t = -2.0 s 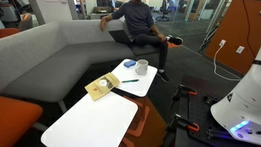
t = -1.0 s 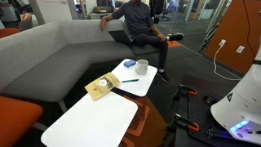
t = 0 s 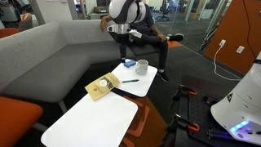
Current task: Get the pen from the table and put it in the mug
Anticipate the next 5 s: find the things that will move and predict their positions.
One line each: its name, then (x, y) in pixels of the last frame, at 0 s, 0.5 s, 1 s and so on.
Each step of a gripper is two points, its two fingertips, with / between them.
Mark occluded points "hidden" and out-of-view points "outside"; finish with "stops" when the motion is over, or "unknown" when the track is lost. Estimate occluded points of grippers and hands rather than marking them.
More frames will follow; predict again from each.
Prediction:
green pen: (130, 81) (130, 81) (130, 81) (130, 81) (130, 81) (130, 81) (130, 81) (129, 81) (125, 79) (124, 75) (125, 73)
gripper: (122, 58)/(124, 62) (122, 57)/(123, 62) (124, 63)/(126, 68) (122, 70)/(124, 76) (121, 76)/(122, 82) (123, 78)/(124, 84) (126, 78)/(127, 82) (125, 80)/(125, 81) (119, 79)/(119, 80) (119, 73)/(119, 74) (121, 70)/(121, 71)

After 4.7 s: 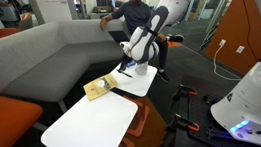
green pen: (124, 73) (126, 73) (127, 69) (130, 67) (133, 63) (137, 60) (140, 57) (143, 56) (140, 59) (138, 61) (138, 63)
gripper: (120, 71)/(120, 72) (122, 68)/(121, 69) (124, 62)/(123, 62) (129, 59)/(128, 60) (134, 55)/(132, 55) (139, 52)/(138, 52) (141, 48)/(140, 48) (144, 47)/(143, 47) (140, 52)/(139, 52) (138, 57)/(137, 57) (139, 58)/(138, 58)

